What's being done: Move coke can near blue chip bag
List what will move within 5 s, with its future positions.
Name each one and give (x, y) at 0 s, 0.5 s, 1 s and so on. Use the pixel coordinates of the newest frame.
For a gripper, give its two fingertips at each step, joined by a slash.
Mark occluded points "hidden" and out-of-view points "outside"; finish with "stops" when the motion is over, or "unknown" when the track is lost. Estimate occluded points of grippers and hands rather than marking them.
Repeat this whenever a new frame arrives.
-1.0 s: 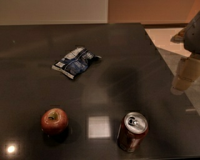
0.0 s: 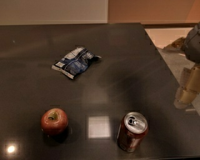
red coke can: (132, 132) (132, 132) (132, 132) (132, 132) (132, 131) (131, 129) (129, 119) (123, 97) (116, 78) (111, 69) (106, 64)
robot gripper with beige fingers: (163, 50)/(178, 107) (148, 68)/(172, 135) (135, 83)/(164, 152) (126, 94)/(157, 159) (124, 101)/(148, 154) (122, 109)/(135, 144) (121, 101)/(128, 128) (117, 80)/(121, 102) (111, 63)/(112, 81) (106, 55)/(106, 70) (102, 52)/(101, 64)

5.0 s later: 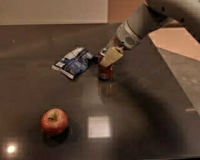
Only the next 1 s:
red coke can: (106, 64) (103, 61) (100, 58)
robot gripper with beige fingers: (102, 52)/(101, 64) (99, 49)/(97, 61) (96, 47)/(95, 58)

